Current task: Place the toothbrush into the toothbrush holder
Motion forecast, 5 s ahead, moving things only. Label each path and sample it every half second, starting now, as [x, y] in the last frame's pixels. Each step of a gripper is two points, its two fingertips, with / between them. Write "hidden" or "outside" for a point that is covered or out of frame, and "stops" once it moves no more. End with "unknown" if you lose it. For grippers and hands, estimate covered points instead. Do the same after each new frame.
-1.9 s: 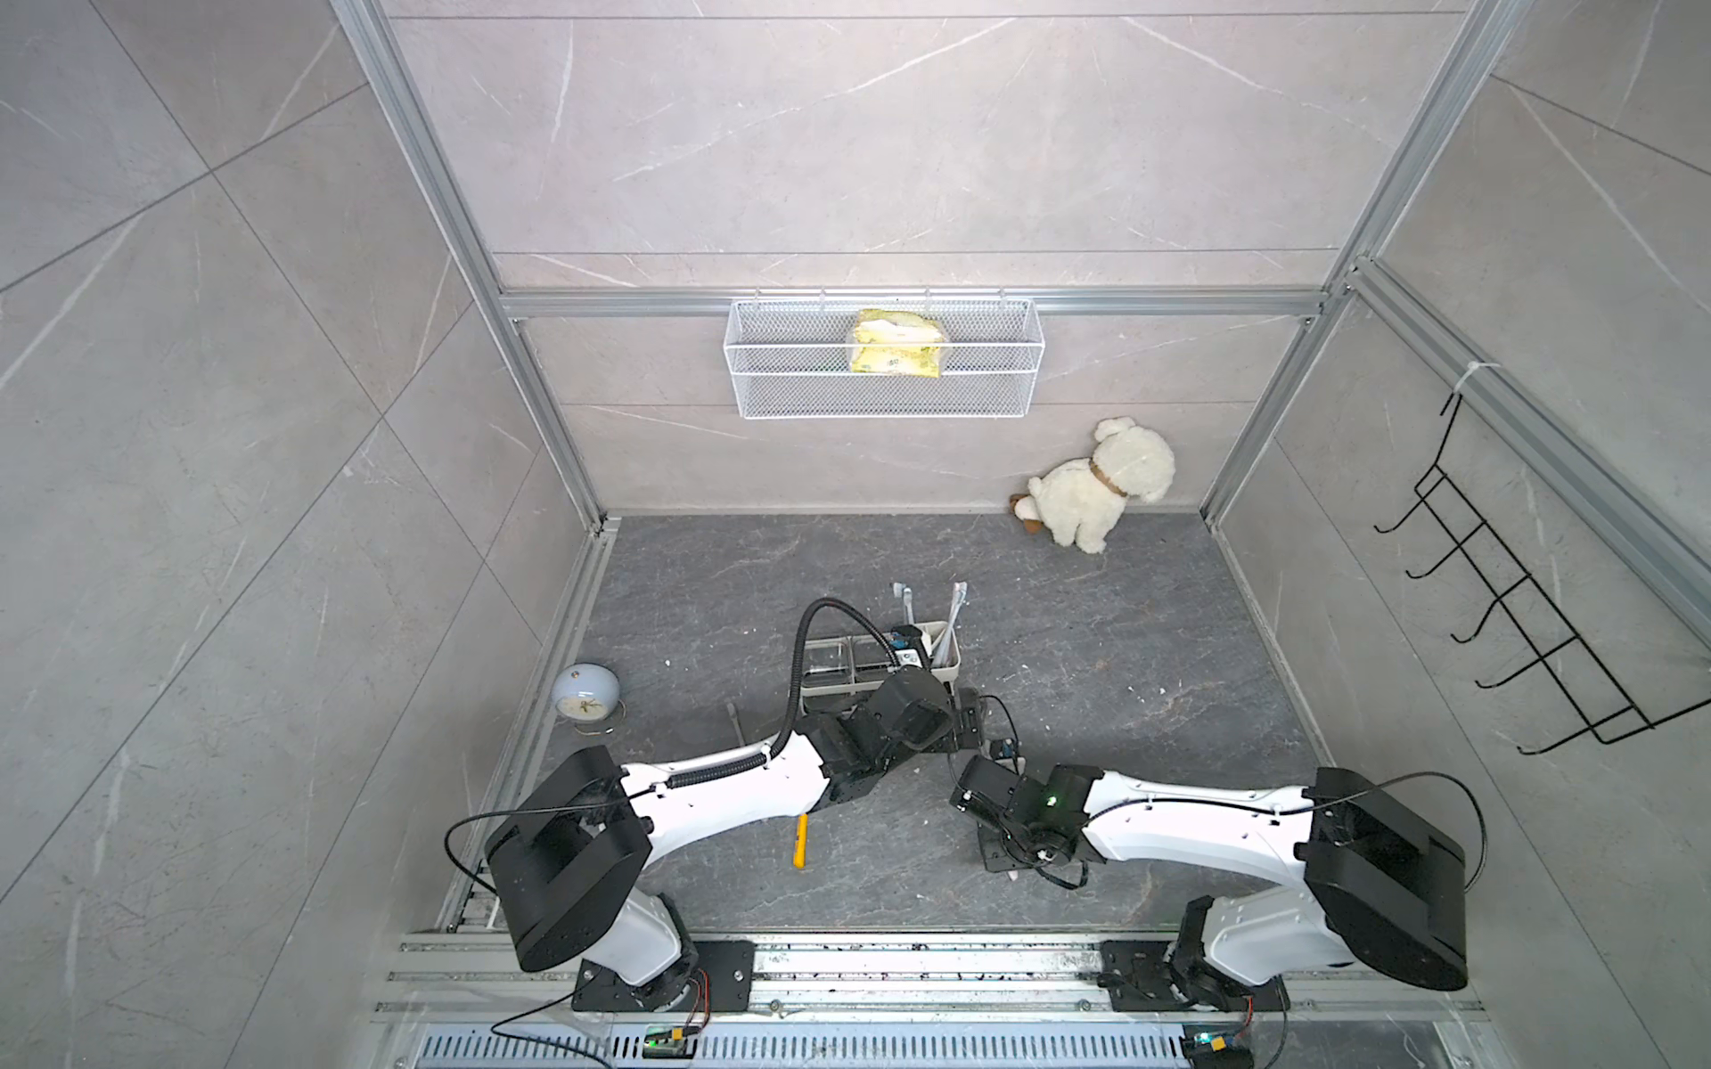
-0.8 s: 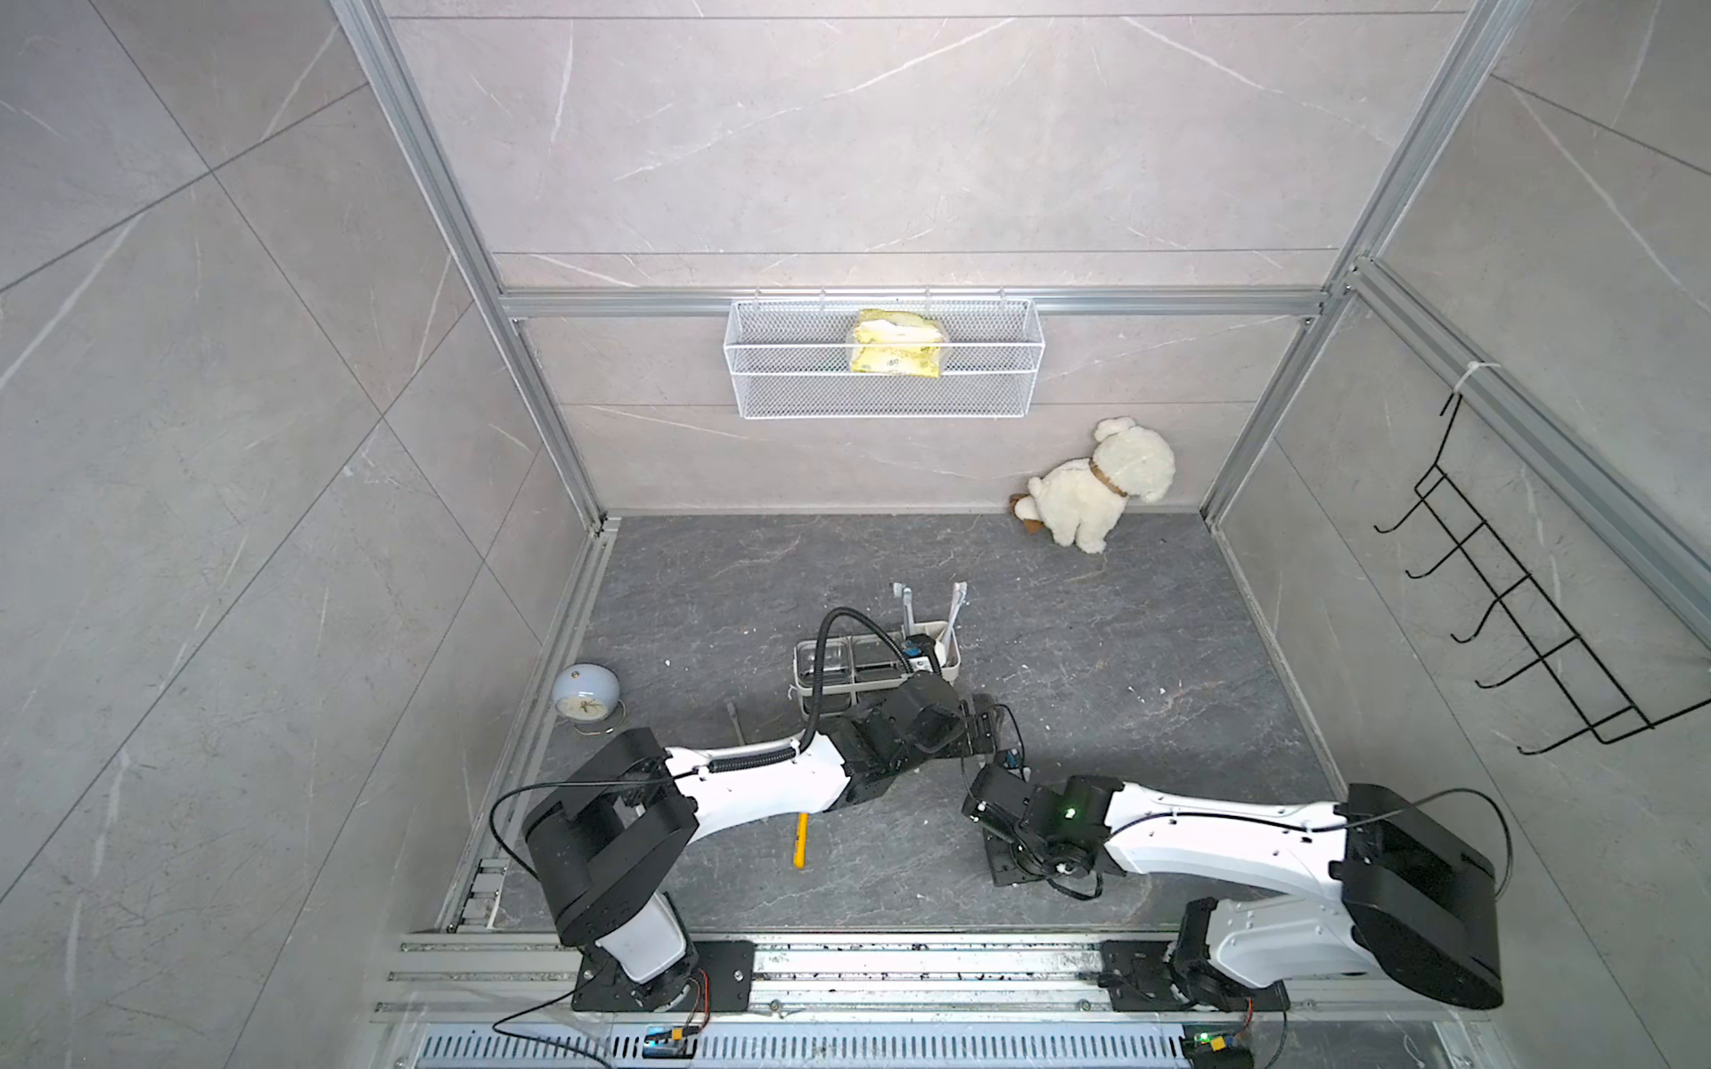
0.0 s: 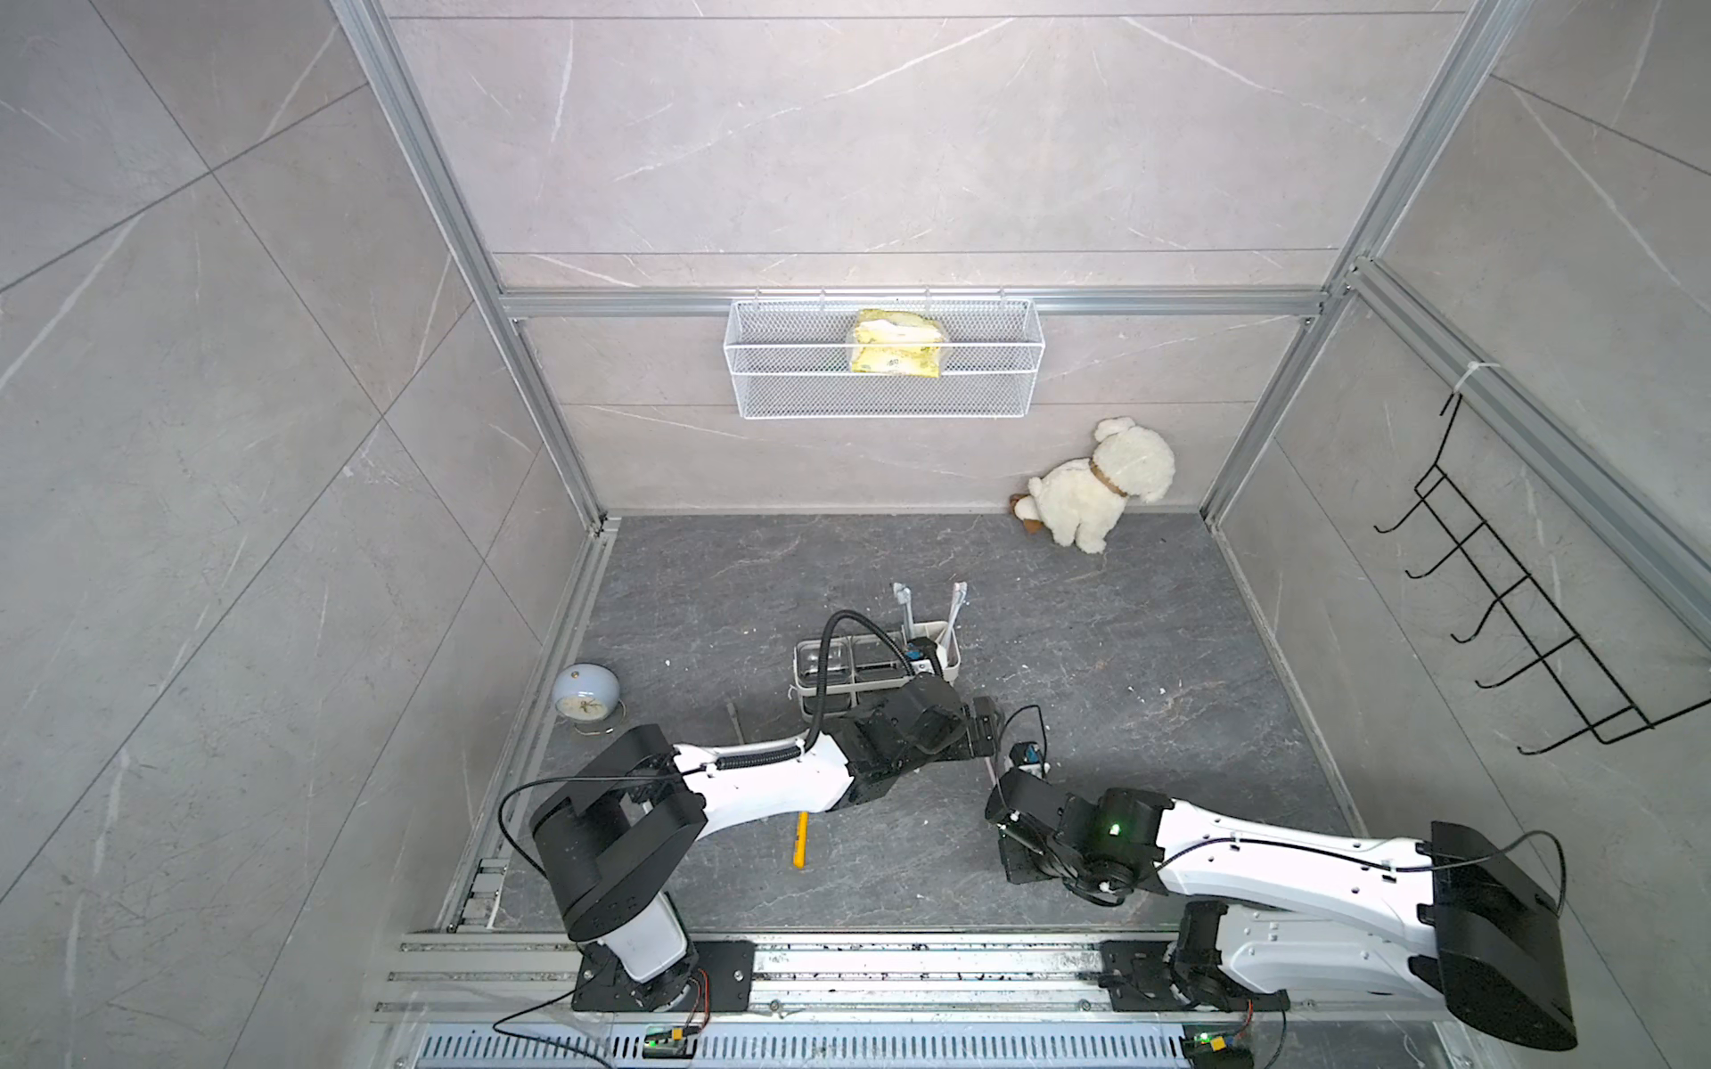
pink toothbrush: [997, 783] [997, 786] [1001, 786] [1005, 786] [1008, 786] [1005, 799] [995, 759] [956, 673] [925, 607] [925, 617] hidden
robot's left gripper: [941, 723]/[1002, 717] [959, 739]/[1015, 730] [987, 737]/[1017, 730] [999, 733]/[1015, 729] [1004, 732]/[1011, 730] [1007, 732]/[1011, 731] [1005, 684]/[1010, 685] [933, 534]/[939, 535] [935, 533]/[940, 534] [922, 547]/[928, 548] [924, 558]/[929, 559]
robot's right gripper: [1011, 845]/[1016, 844] [1012, 842]/[1016, 841] [1013, 836]/[1018, 835] [1015, 829]/[1019, 829] [1017, 824]/[1022, 823] [1021, 823]/[1022, 823] [1025, 809]/[1062, 805] [1015, 818]/[1053, 813] [1005, 823]/[1044, 817] [993, 827]/[1031, 821] [986, 827]/[1024, 821]

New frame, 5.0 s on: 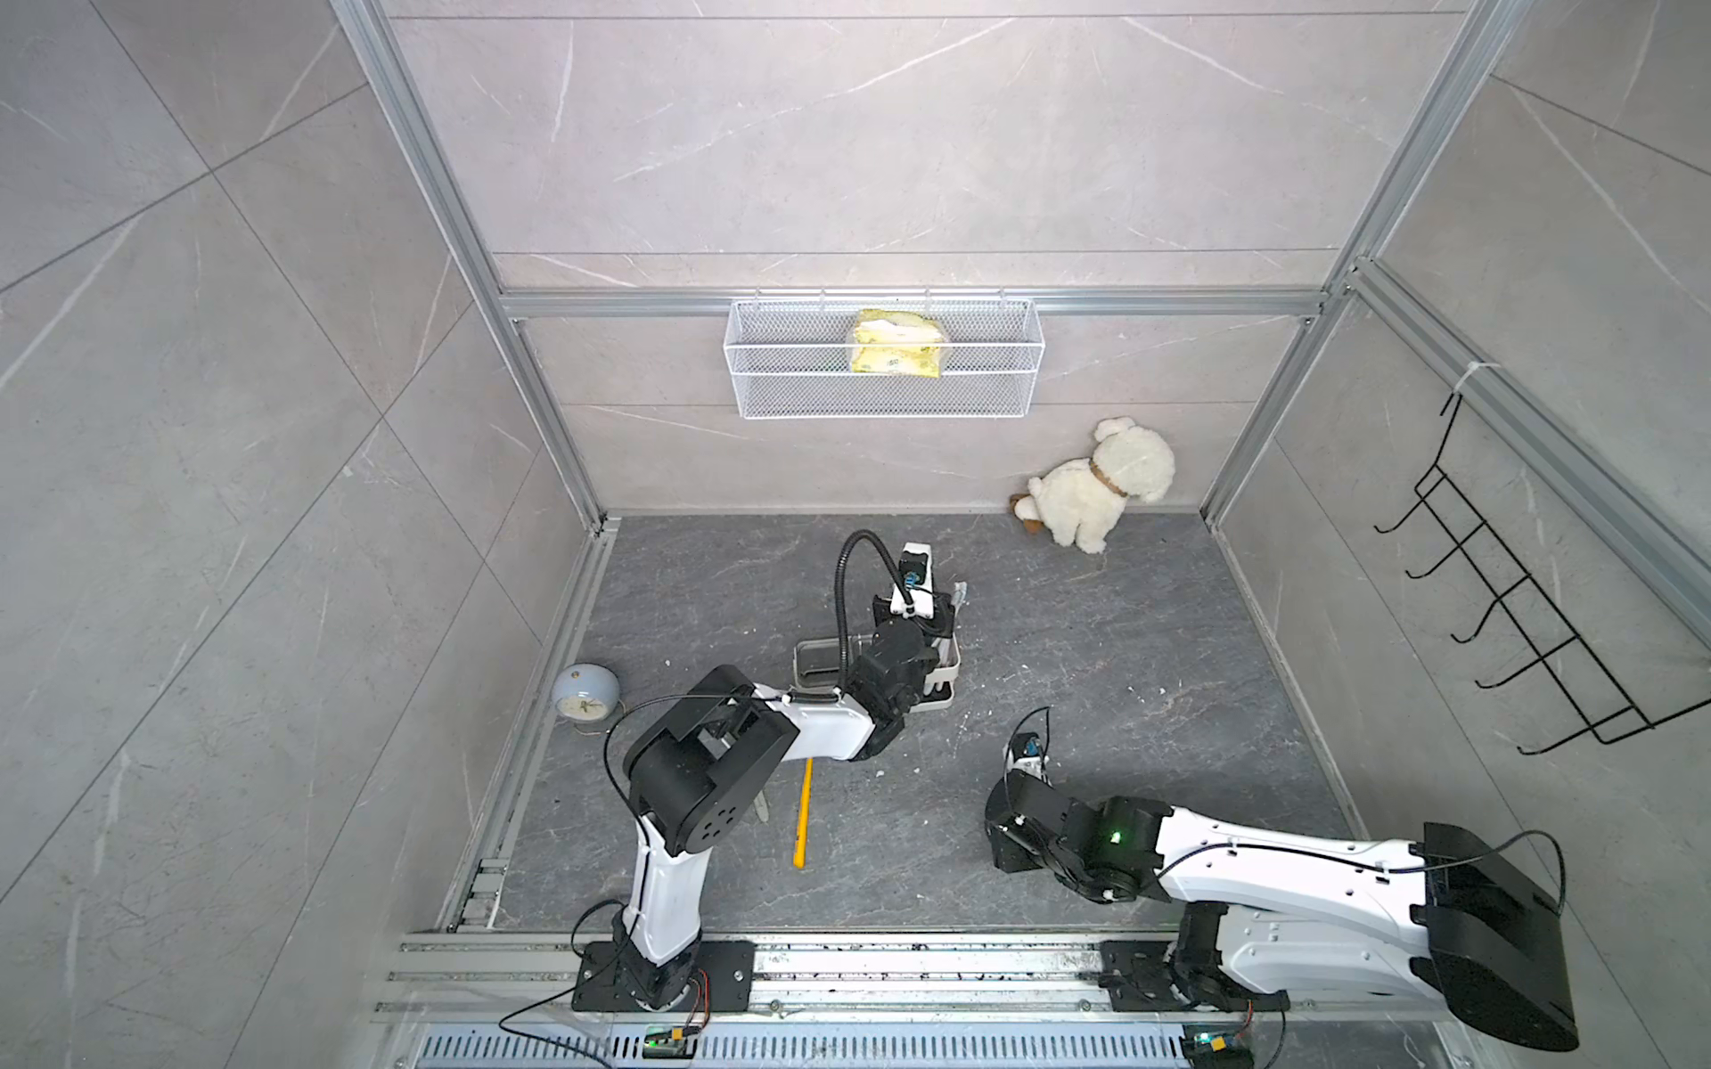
yellow toothbrush: [805, 804] [805, 804] [805, 804] [805, 804] [805, 804] hidden hidden [957, 812] [969, 796] [974, 783] [980, 770]
robot's left gripper: [924, 558]/[929, 559] [921, 560]/[930, 561] [921, 567]/[937, 569] [907, 560]/[941, 565] [784, 617]/[823, 606] [748, 677]/[785, 660] [743, 676]/[779, 659] [808, 689]/[848, 677] [904, 711]/[957, 703] [942, 719]/[991, 709] [965, 725]/[994, 718]
robot's right gripper: [986, 827]/[1024, 821] [985, 828]/[1023, 822] [985, 828]/[1023, 821] [981, 824]/[1026, 817] [824, 837]/[876, 820] [771, 825]/[821, 815] [839, 827]/[849, 825] [974, 858]/[981, 857] [977, 846]/[984, 844] [983, 836]/[989, 834] [990, 820]/[997, 818]

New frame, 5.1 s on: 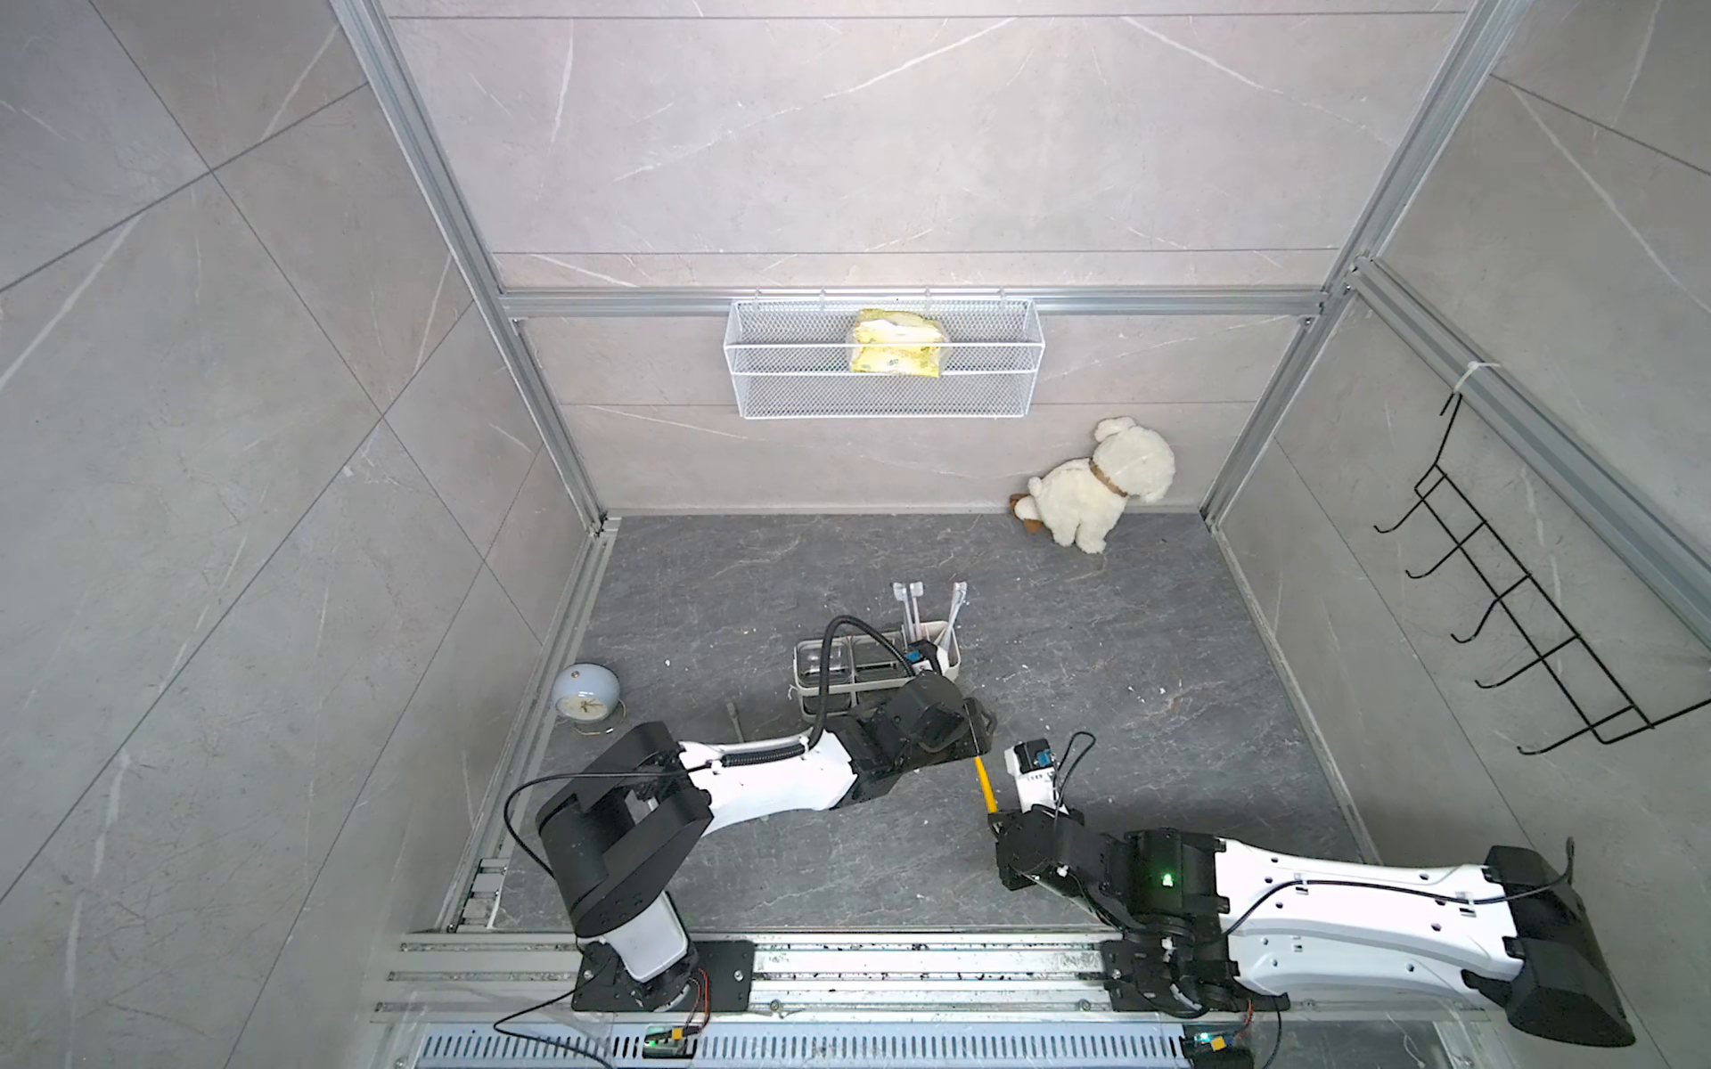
yellow toothbrush: [981, 767] [980, 764] [973, 735] [952, 625] [952, 616] [941, 622] [928, 610] [921, 614] [920, 620] hidden hidden
robot's left gripper: [965, 727]/[994, 721] [983, 725]/[988, 723] [983, 713]/[987, 712] [960, 534]/[965, 535] [964, 538]/[968, 540] [951, 555]/[954, 557] [937, 526]/[941, 527] [928, 540]/[932, 542] stops
robot's right gripper: [990, 818]/[997, 816] [989, 812]/[995, 810] [989, 803]/[1033, 794] [1023, 800]/[1069, 795] [1031, 794]/[1079, 792] [1028, 793]/[1076, 793] [1014, 797]/[1061, 795] stops

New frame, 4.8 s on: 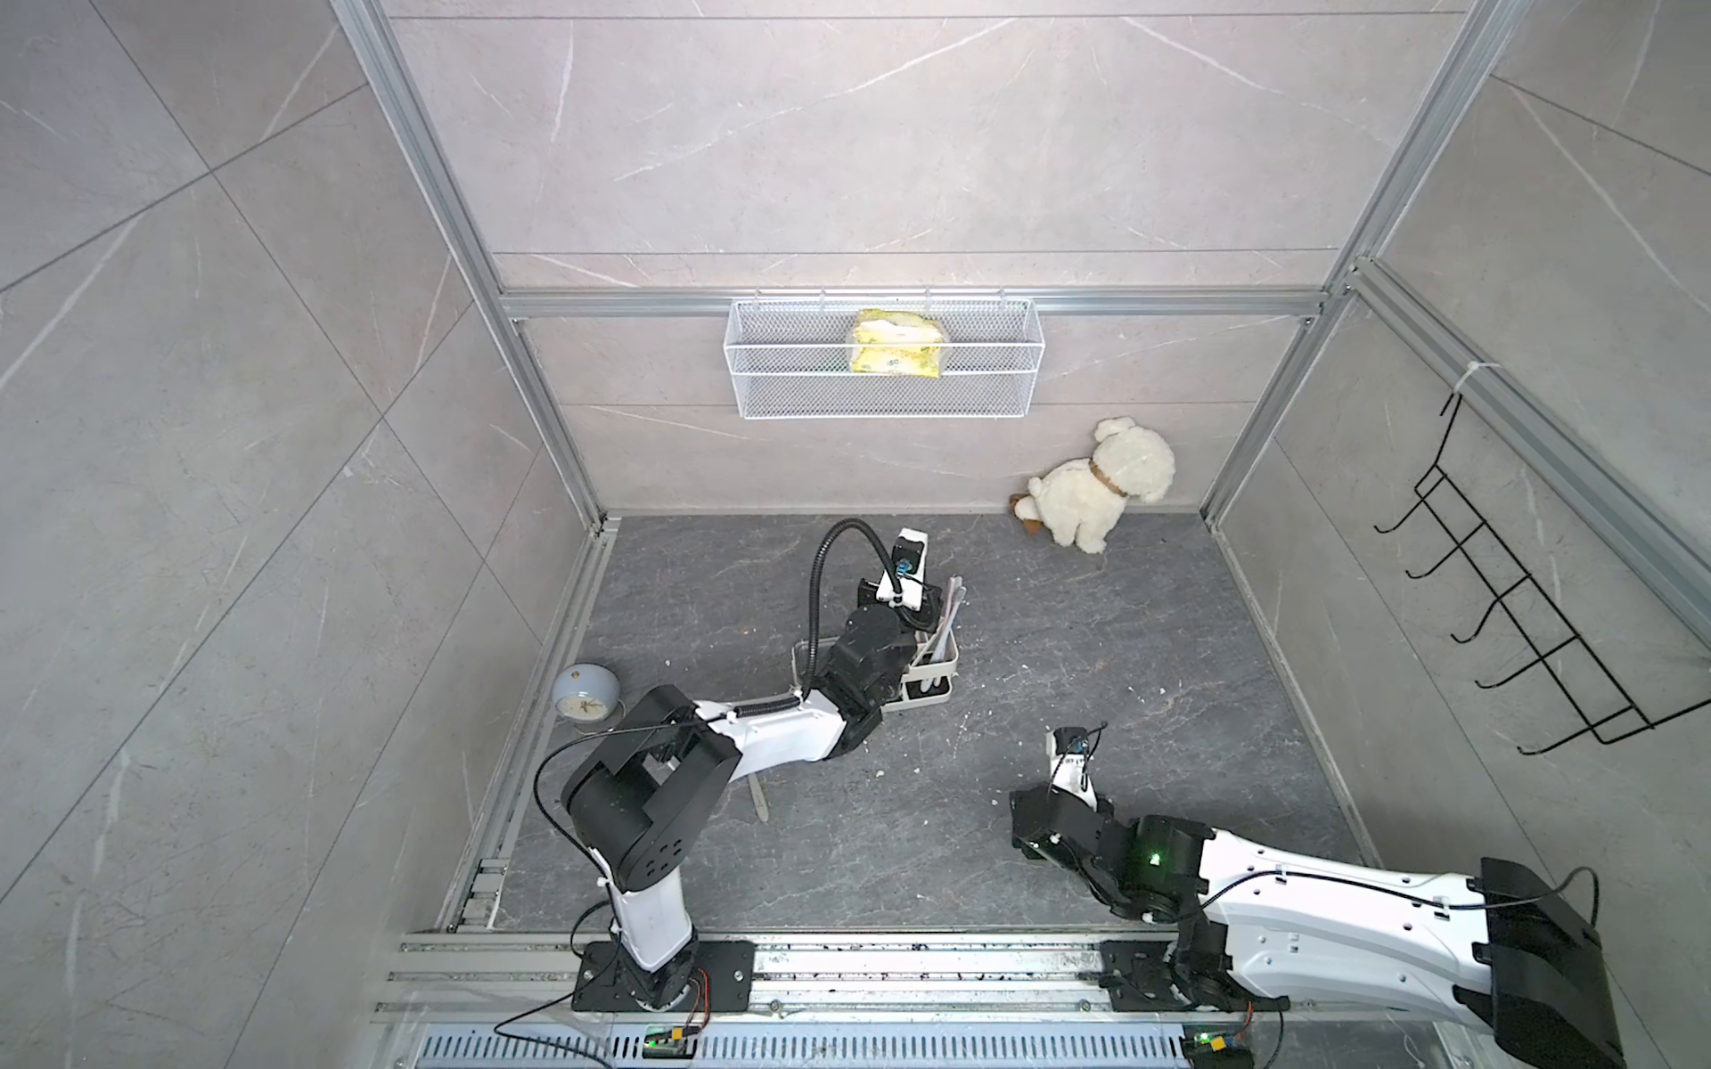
robot's left gripper: [919, 548]/[924, 549] [920, 561]/[924, 562] [921, 562]/[926, 563] [919, 561]/[937, 566] [910, 561]/[935, 567] [701, 606]/[756, 586] [726, 722]/[765, 704] [741, 747]/[763, 737] [752, 770]/[768, 763] [721, 763]/[764, 743] [727, 803]/[771, 778]
robot's right gripper: [1011, 797]/[1058, 796] [1012, 799]/[1060, 798] [1012, 800]/[1060, 801] [1016, 801]/[1063, 803] [1018, 800]/[1065, 803] [997, 810]/[1043, 808] [980, 822]/[1024, 819] stops

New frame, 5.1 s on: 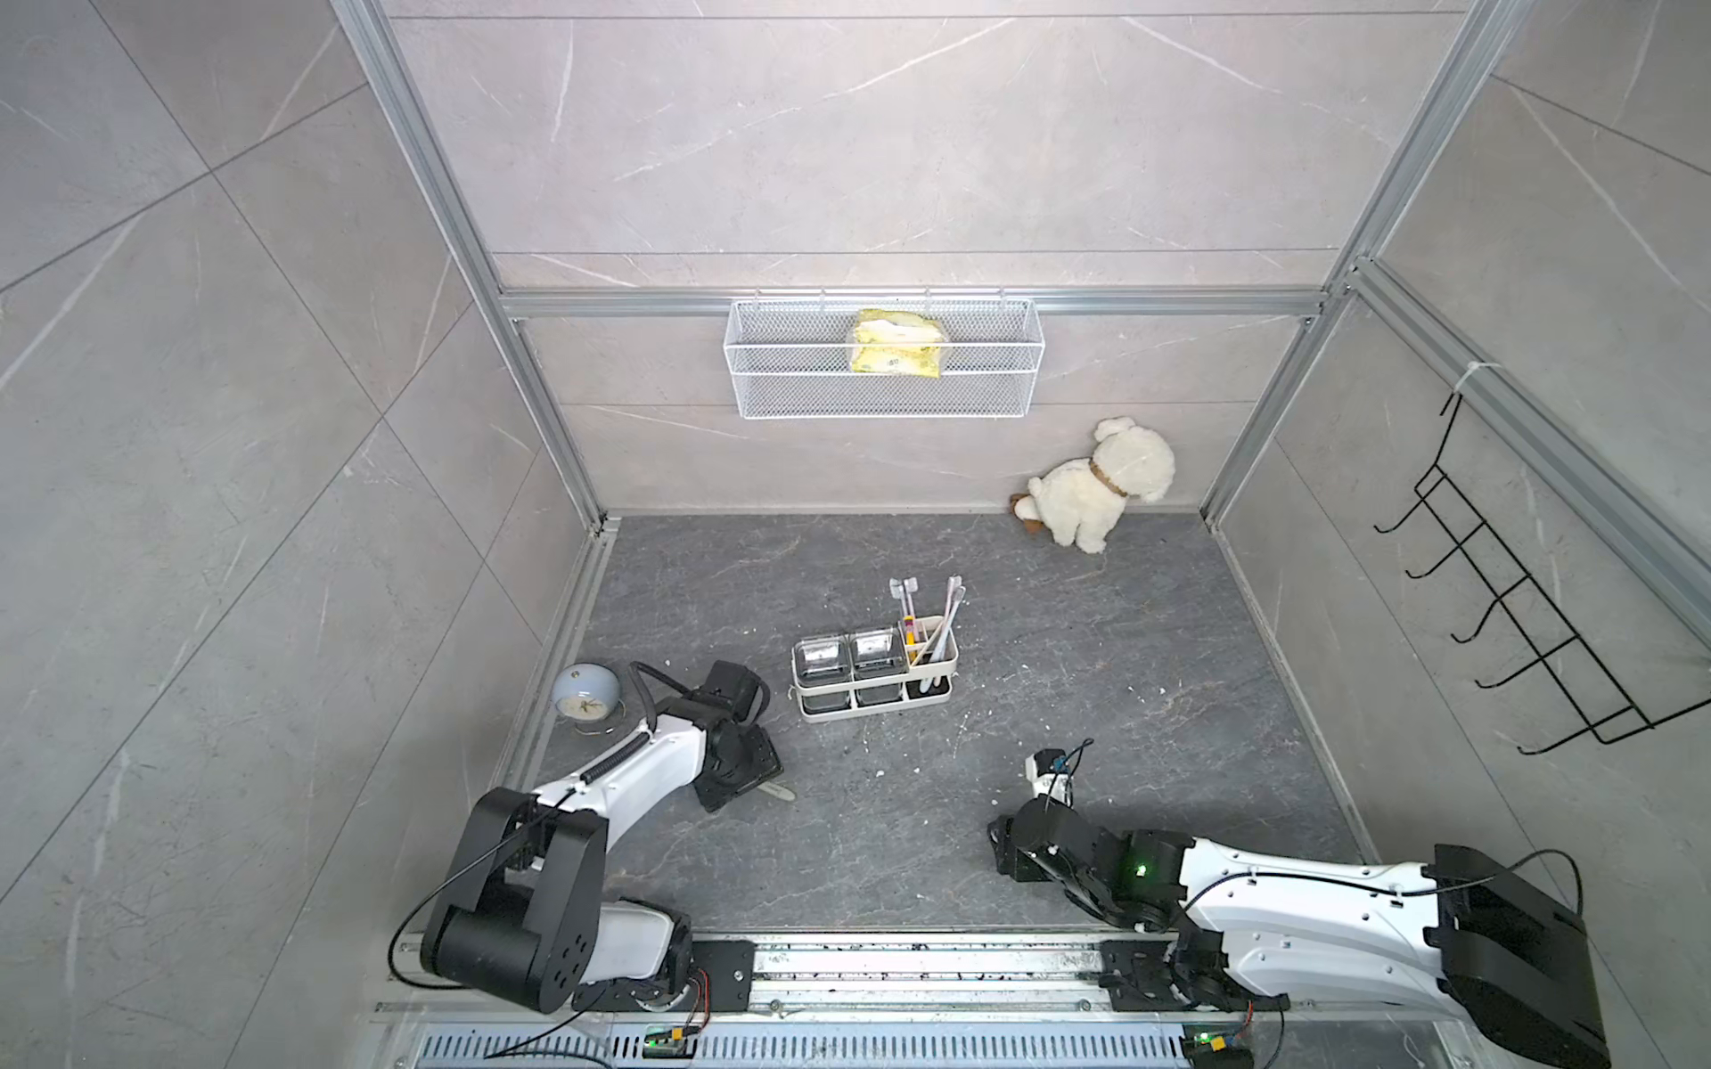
grey toothbrush: [741, 775] [767, 759] [825, 781] [918, 797] [965, 799] [969, 798] [985, 791] [989, 792] [979, 799] [979, 799] [984, 823]
robot's left gripper: [732, 795]/[770, 773] [766, 776]/[774, 772] [818, 798]/[825, 796] [930, 808]/[938, 808] [945, 799]/[989, 801] [848, 763]/[896, 758] [827, 761]/[887, 753] [893, 764]/[949, 755] [932, 769]/[985, 757] [968, 769]/[987, 764] [976, 766]/[981, 765]
robot's right gripper: [989, 830]/[1033, 829] [991, 828]/[1035, 827] [1001, 833]/[1046, 831] [1012, 835]/[1058, 833] [1013, 829]/[1063, 827] [947, 813]/[997, 810] [978, 812]/[986, 812] [995, 833]/[1002, 833] [987, 836]/[991, 835] [986, 833]/[991, 832] [980, 828]/[1001, 824]

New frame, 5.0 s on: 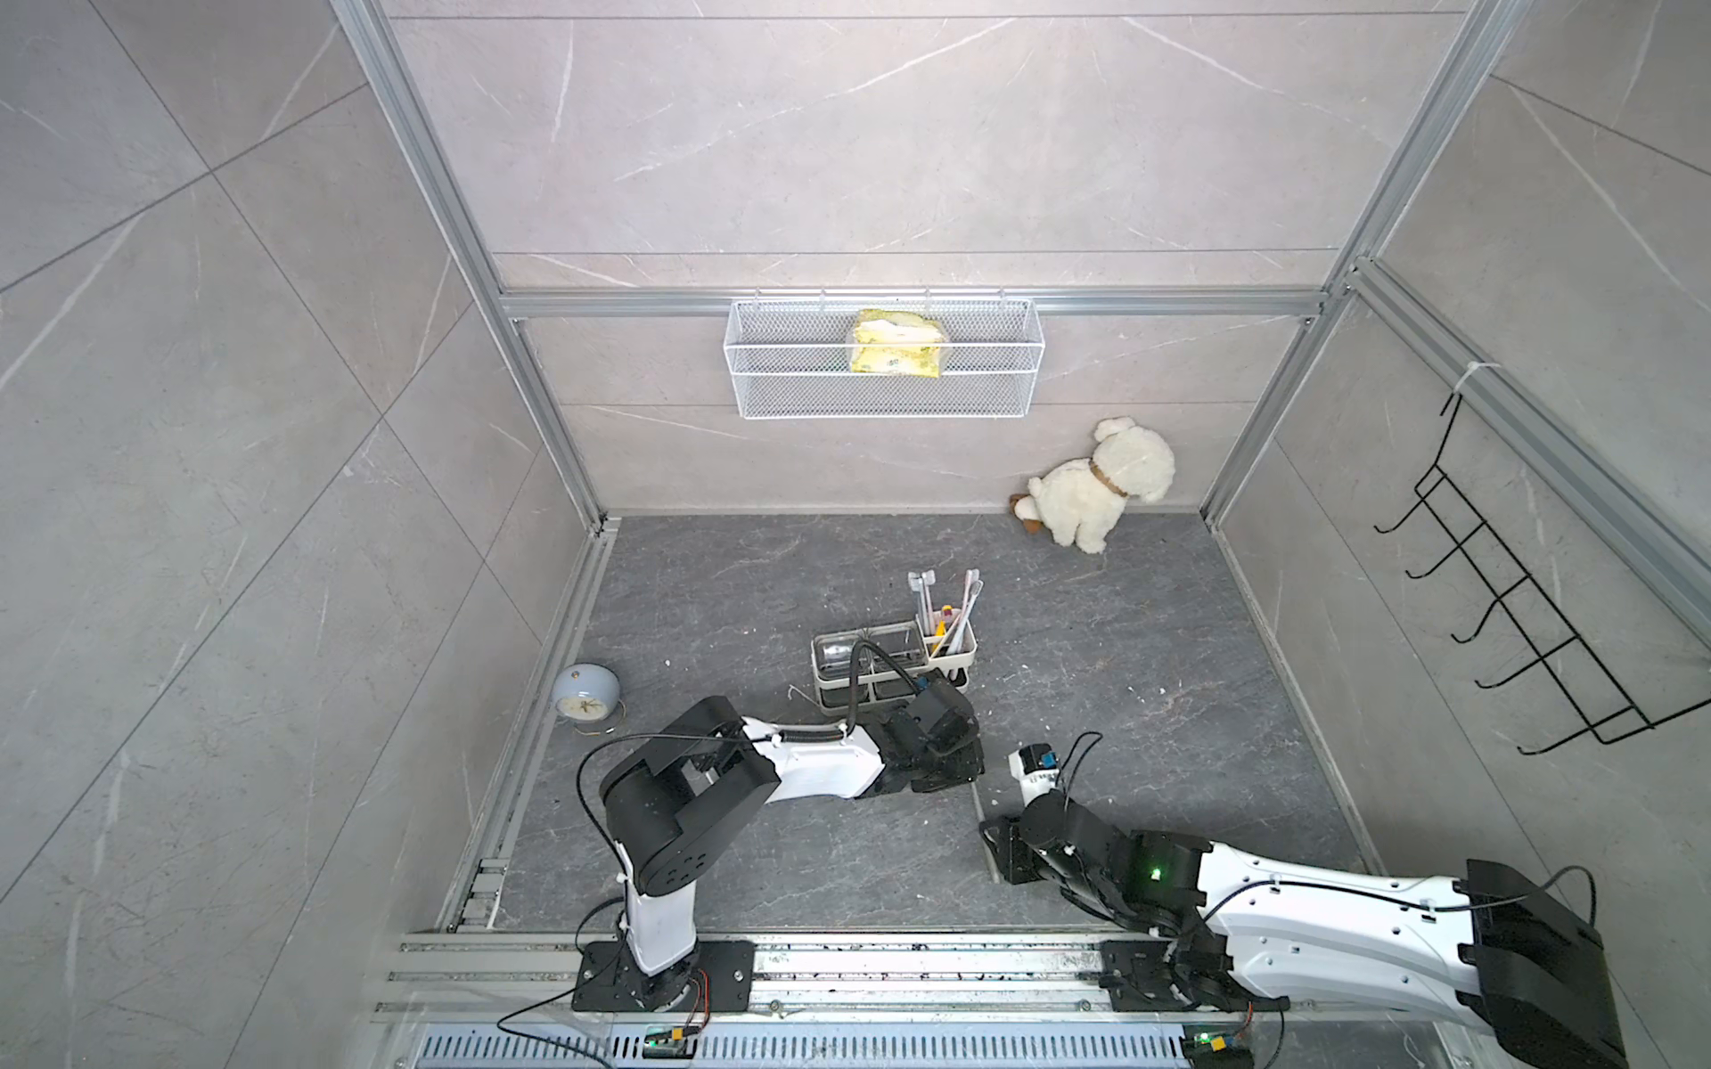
grey toothbrush: [984, 823] [966, 751] [949, 679] [938, 636] hidden hidden [925, 687] stops
robot's left gripper: [976, 766]/[981, 765] [966, 599]/[971, 599] [967, 535]/[971, 536] [958, 549]/[962, 551] [952, 557]/[956, 558] [942, 558]/[964, 565] [947, 566]/[973, 575] [908, 588]/[937, 594] [859, 633]/[888, 638] [844, 634]/[873, 639] [837, 644]/[865, 648]
robot's right gripper: [980, 828]/[1001, 824] [1009, 810]/[1046, 805] [1009, 824]/[1050, 817] [1002, 824]/[1042, 815] [1001, 824]/[1042, 815] [1001, 822]/[1042, 814] [997, 819]/[1037, 811] [919, 792]/[957, 790] [896, 733]/[925, 742] [910, 724]/[925, 730] [920, 732]/[922, 733]

